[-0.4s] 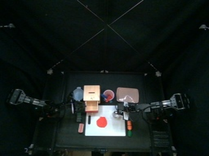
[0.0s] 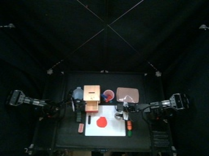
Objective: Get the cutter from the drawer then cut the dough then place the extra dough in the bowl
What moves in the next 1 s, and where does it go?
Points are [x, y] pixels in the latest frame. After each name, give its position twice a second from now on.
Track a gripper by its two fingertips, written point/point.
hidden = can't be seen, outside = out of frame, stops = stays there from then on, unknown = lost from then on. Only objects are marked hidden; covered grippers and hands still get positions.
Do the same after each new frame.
robot's left gripper: [85, 99]/[86, 103] [86, 88]/[86, 89] [88, 81]/[89, 81]
robot's right gripper: [116, 116]/[115, 110] [103, 116]/[103, 113] [93, 116]/[93, 115]

